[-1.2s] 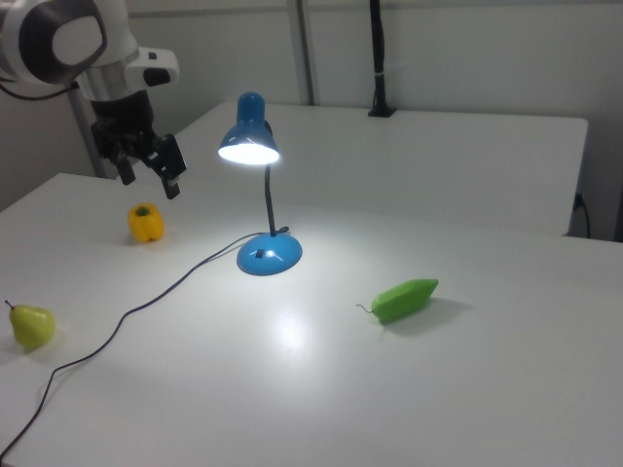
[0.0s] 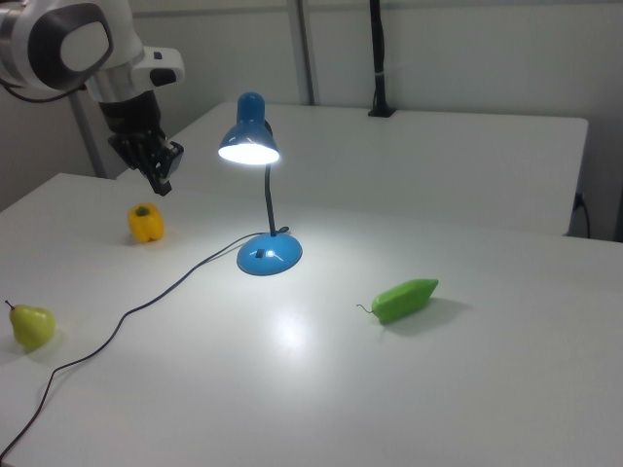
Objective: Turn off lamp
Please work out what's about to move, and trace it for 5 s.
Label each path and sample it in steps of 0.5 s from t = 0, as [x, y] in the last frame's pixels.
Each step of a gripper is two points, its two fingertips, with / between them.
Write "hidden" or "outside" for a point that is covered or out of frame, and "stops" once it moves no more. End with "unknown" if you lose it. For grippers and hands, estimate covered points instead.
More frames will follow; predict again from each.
gripper: [182, 195]/[176, 193] [180, 199]/[179, 199] [200, 233]/[199, 233] [234, 244]/[233, 244] [253, 238]/[253, 238] [268, 236]/[268, 236] [275, 246]/[275, 246] [272, 252]/[272, 252] stops

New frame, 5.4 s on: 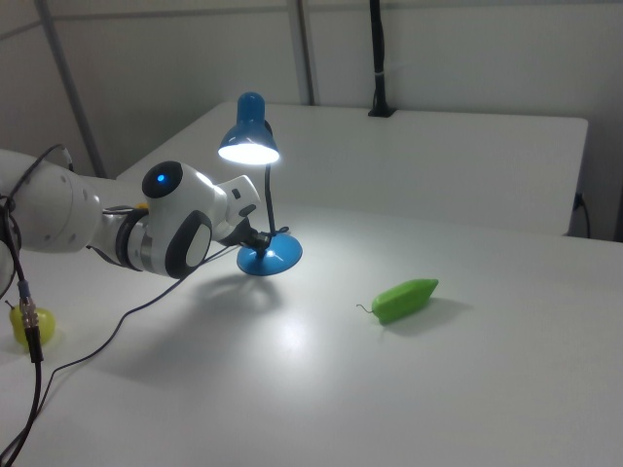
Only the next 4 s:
gripper: [276, 252]/[276, 252] [276, 252]/[276, 252] [276, 252]/[276, 252] [276, 254]/[275, 254] [271, 267]/[271, 267] [246, 270]/[236, 268] [216, 242]/[176, 234] [177, 202]/[135, 191] [185, 182]/[143, 172]

